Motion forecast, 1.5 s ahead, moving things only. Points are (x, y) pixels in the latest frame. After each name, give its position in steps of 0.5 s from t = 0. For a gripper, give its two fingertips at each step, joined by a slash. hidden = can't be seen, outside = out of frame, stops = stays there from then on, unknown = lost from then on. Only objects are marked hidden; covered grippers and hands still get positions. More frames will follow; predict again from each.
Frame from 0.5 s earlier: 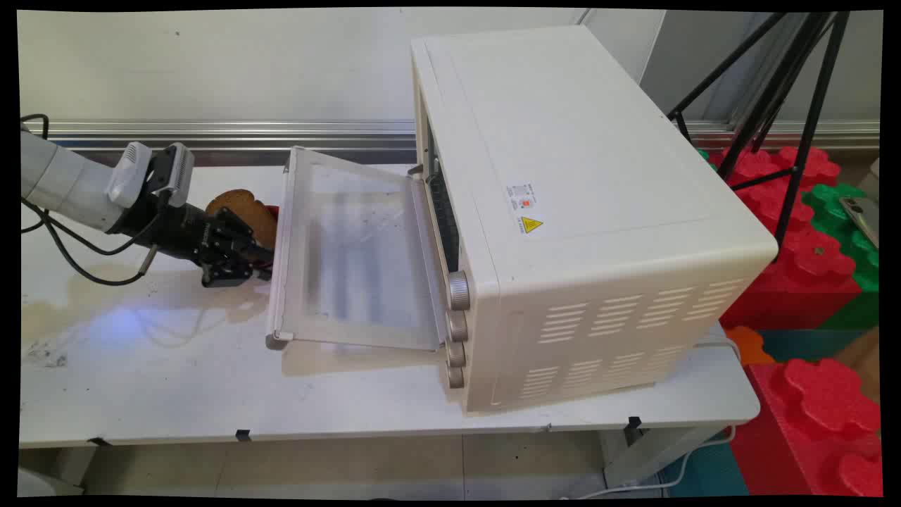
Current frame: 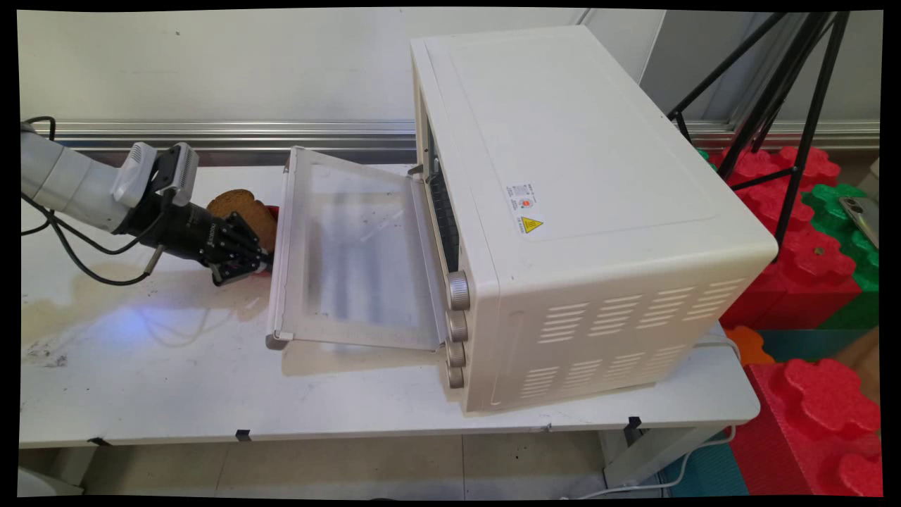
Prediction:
glass oven door with handle: (352, 249) (353, 248) (357, 240) (368, 227)
black robot gripper: (282, 262)/(279, 268) (284, 257)/(281, 262) (287, 243)/(284, 248) (297, 216)/(295, 223)

